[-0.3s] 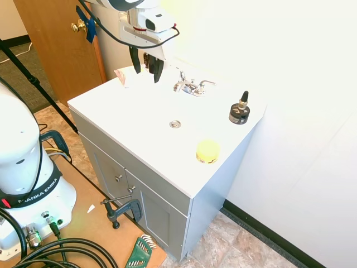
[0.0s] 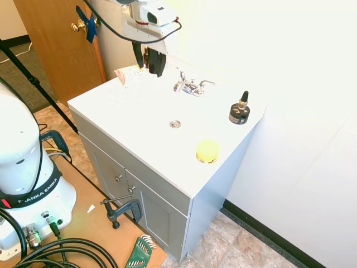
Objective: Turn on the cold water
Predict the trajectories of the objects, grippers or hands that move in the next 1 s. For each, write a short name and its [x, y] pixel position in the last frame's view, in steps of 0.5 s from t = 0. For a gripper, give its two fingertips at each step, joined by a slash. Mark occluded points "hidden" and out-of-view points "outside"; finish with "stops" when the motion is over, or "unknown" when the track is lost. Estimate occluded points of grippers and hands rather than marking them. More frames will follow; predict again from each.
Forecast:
robot gripper: [141, 68]/[158, 77] [176, 53]/[191, 61] [209, 75]/[224, 82]

